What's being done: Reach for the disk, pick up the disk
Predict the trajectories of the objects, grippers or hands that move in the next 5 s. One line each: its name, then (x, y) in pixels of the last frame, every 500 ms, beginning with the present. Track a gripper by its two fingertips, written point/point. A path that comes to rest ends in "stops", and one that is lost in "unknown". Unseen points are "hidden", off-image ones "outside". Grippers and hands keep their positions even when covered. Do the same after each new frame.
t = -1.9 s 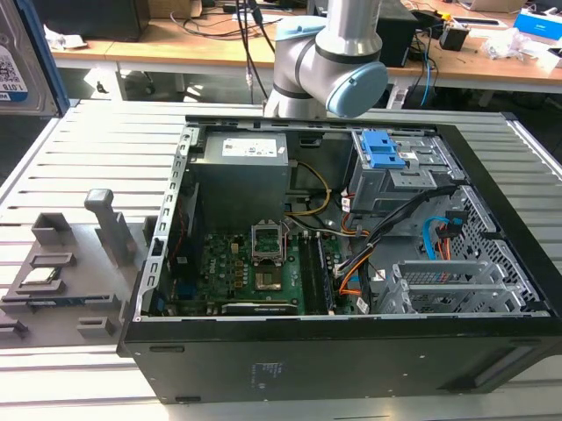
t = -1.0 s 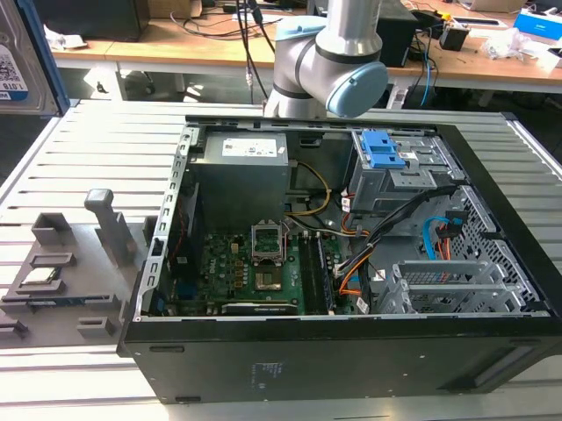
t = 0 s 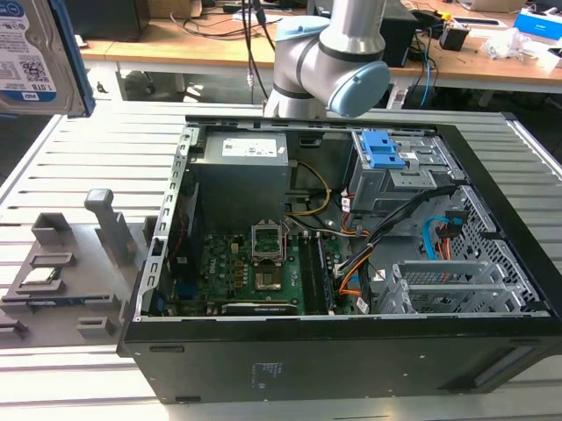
hard disk in blue caddy: (21, 44) (39, 44) (63, 44) (88, 45) (114, 45) (132, 45) (151, 45) (169, 45) (188, 45) (209, 46) (228, 46)
black robot gripper: outside outside (15, 14)/(24, 3) (37, 15)/(45, 3) (68, 16)/(75, 4) (90, 17)/(96, 4) (111, 17)/(117, 5) (133, 18)/(137, 6) (154, 19)/(158, 6) (178, 19)/(182, 7) (199, 20)/(202, 8)

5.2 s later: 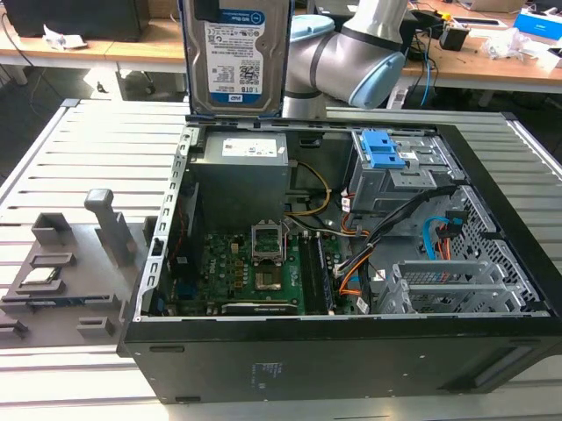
hard disk in blue caddy: (236, 46) (257, 46) (277, 46) (295, 46) (316, 47) (338, 47) (359, 47) (382, 48) (401, 48) (419, 48) (437, 49)
black robot gripper: (207, 20)/(210, 8) (230, 21)/(232, 8) (252, 21)/(253, 9) (273, 22)/(273, 10) (296, 23)/(295, 11) (320, 24)/(318, 12) (343, 25)/(341, 13) (368, 27)/(365, 14) (390, 27)/(387, 15) (409, 28)/(405, 16) (428, 29)/(423, 16)

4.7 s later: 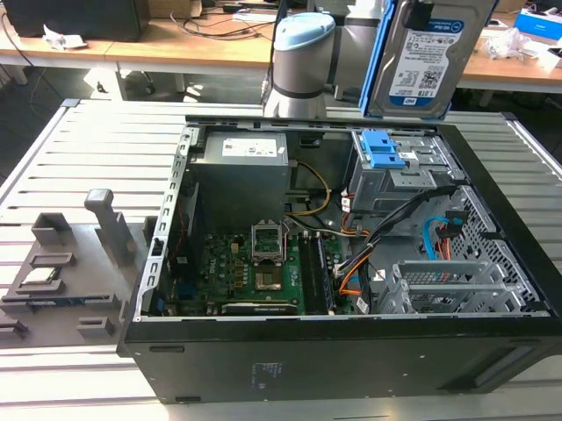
hard disk in blue caddy: (426, 48) (444, 49) (457, 49) (463, 50) (469, 51) (474, 52) (476, 55) (477, 57) (479, 59) (482, 61) (483, 63)
black robot gripper: (416, 28)/(412, 16) (436, 29)/(431, 17) (450, 30)/(445, 18) (456, 31)/(451, 19) (463, 32)/(457, 20) (467, 34)/(461, 21) (470, 36)/(464, 24) (472, 38)/(466, 26) (474, 40)/(468, 28) (476, 43)/(470, 30) (479, 45)/(472, 32)

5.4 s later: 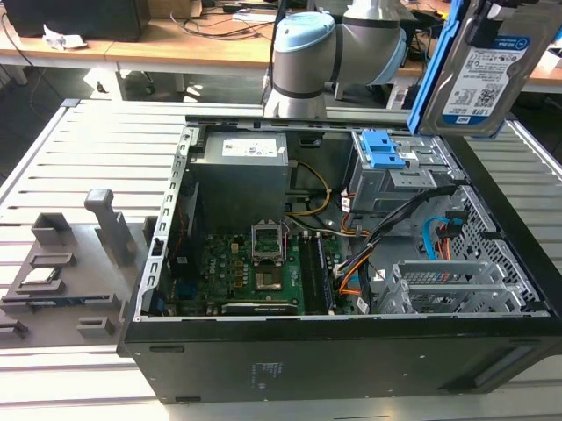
hard disk in blue caddy: (485, 64) (487, 66) (489, 69) (492, 71) (495, 75) (499, 78) (503, 82) (507, 85) (510, 88) (514, 91) (517, 94)
black robot gripper: (480, 46)/(474, 33) (483, 49)/(477, 36) (486, 51)/(480, 38) (489, 54)/(482, 41) (492, 57)/(485, 44) (496, 61)/(489, 48) (501, 65)/(493, 52) (504, 68)/(497, 55) (508, 72)/(500, 58) (512, 75)/(504, 61) (516, 79)/(508, 65)

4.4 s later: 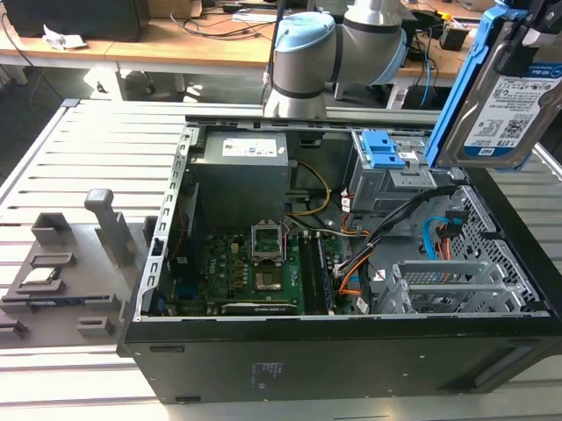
hard disk in blue caddy: (513, 90) (516, 94) (520, 97) (523, 101) (527, 104) (530, 108) (537, 115) (540, 121) (542, 128) (534, 133) (541, 143)
black robot gripper: (511, 75)/(503, 60) (515, 78)/(507, 64) (519, 82)/(511, 68) (523, 86)/(515, 72) (527, 89)/(519, 75) (531, 94)/(523, 79) (538, 101)/(529, 86) (541, 108)/(533, 93) (544, 115)/(535, 99) (536, 120)/(527, 104) (544, 133)/(535, 116)

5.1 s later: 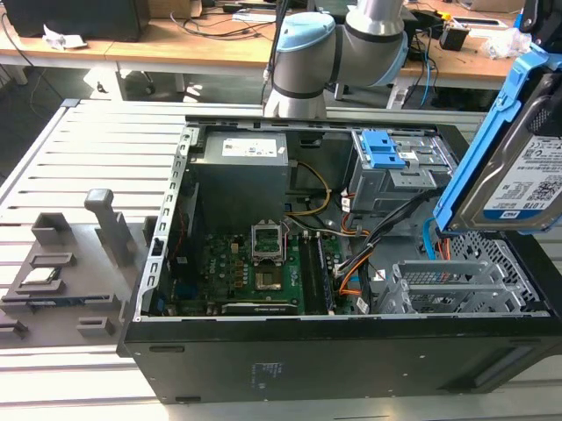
hard disk in blue caddy: (542, 146) (549, 155) (555, 166) (557, 179) (559, 191) (560, 204) (560, 219) (560, 232) (560, 240) (560, 251) (560, 263)
black robot gripper: (545, 135)/(537, 118) (554, 146)/(545, 129) (559, 153)/(550, 135) outside outside outside outside outside outside outside outside

